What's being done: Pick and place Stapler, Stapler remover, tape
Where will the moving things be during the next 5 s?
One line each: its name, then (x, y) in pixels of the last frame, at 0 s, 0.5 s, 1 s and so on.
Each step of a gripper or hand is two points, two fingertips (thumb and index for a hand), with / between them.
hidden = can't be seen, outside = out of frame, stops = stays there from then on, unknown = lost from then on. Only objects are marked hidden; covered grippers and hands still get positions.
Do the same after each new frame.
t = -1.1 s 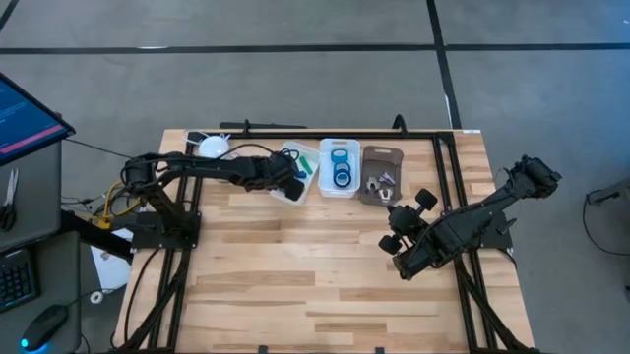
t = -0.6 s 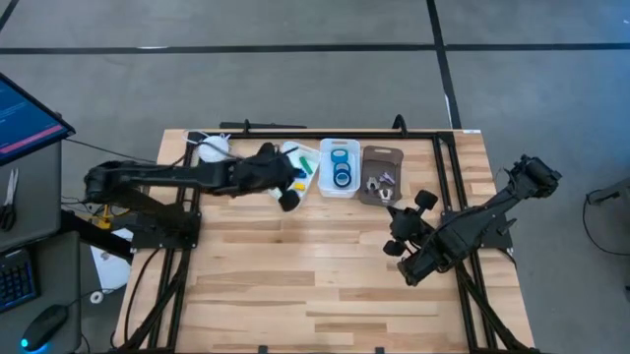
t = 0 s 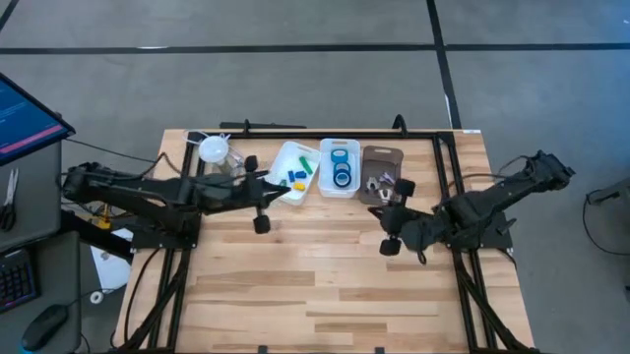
robot's left gripper: (292, 189)/(292, 189) (254, 186)/(254, 186) (242, 183)/(242, 183) (237, 178)/(237, 178) (237, 178)/(237, 178) (235, 171)/(235, 171) (218, 175)/(218, 175) (222, 190)/(222, 190) (238, 204)/(238, 204) (244, 208)/(244, 208) (244, 203)/(244, 203)
robot's right gripper: (370, 210)/(370, 210) (368, 189)/(368, 189) (395, 175)/(395, 175) (409, 170)/(409, 170) (413, 183)/(413, 183) (409, 189)/(409, 189) (409, 189)/(409, 189) (409, 191)/(409, 191) (402, 199)/(402, 199) (397, 204)/(397, 204) (396, 203)/(396, 203)

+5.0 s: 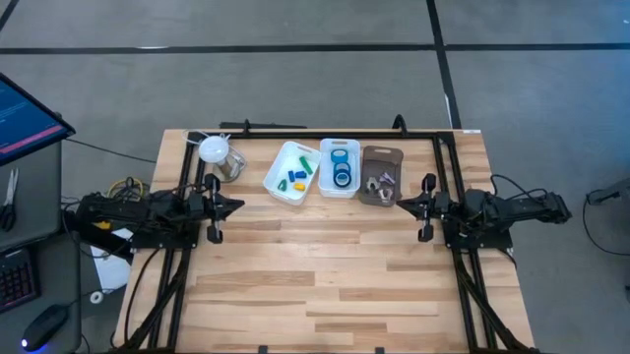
human hand: outside outside outside outside outside outside outside outside outside (35, 352)/(29, 347) (51, 345)/(44, 328)
robot's left gripper: (244, 203)/(244, 203) (245, 203)/(245, 203) (244, 203)/(244, 203) (244, 203)/(244, 203) (244, 205)/(244, 205) (241, 232)/(241, 232) stops
robot's right gripper: (396, 203)/(396, 203) (393, 205)/(393, 205) (395, 221)/(395, 221) (396, 227)/(396, 227) stops

